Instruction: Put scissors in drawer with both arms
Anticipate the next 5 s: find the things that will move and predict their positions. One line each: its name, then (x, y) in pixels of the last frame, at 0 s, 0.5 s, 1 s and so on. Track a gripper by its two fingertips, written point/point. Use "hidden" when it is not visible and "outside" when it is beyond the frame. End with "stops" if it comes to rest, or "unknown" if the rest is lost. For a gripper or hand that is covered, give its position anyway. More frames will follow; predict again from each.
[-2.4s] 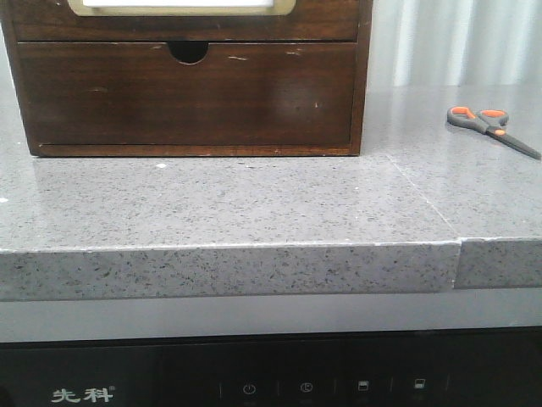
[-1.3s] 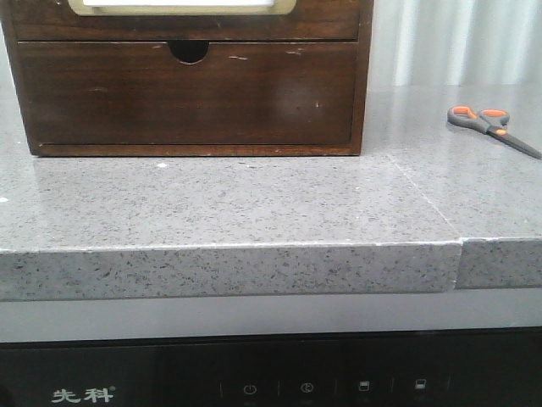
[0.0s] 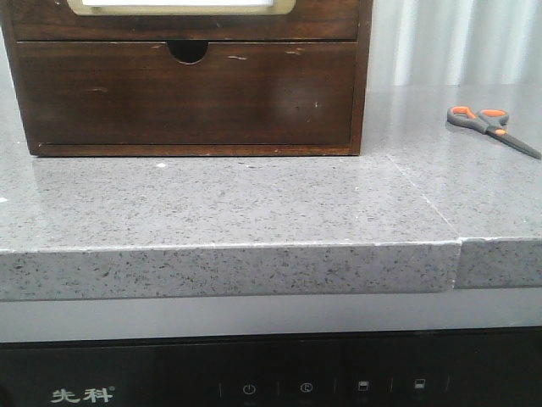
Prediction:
wooden drawer with white handle: (185, 15) (185, 15) (185, 15) (185, 15) (185, 15) (185, 15) (185, 15) (185, 15) (185, 19) (185, 23) (185, 27)
left gripper: outside outside outside outside outside (109, 60)/(103, 0) (127, 30)/(122, 0) (128, 18)/(125, 0) (100, 28)/(97, 0) (72, 39)/(69, 0) (44, 49)/(41, 0)

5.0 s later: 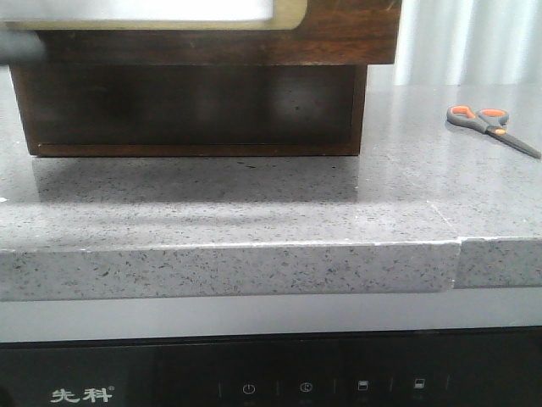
right gripper: outside outside outside outside outside outside outside outside (485, 133)/(529, 132) (491, 141)/(522, 140) (507, 142)/(518, 142)

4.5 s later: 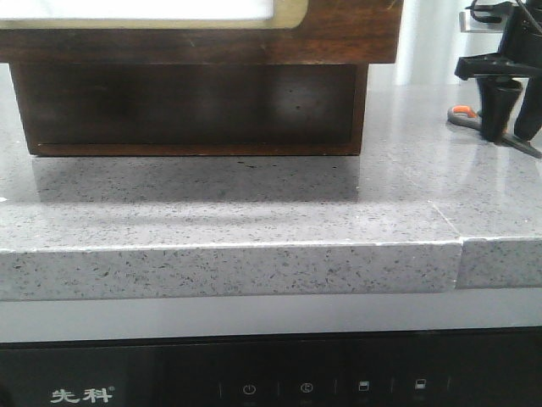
grey and orange scissors: (489, 126) (491, 126) (503, 9) hidden hidden hidden hidden hidden hidden hidden hidden
right gripper: (491, 141)/(522, 140) (507, 142)/(518, 142) (525, 24)/(536, 27) outside outside outside outside outside outside outside outside

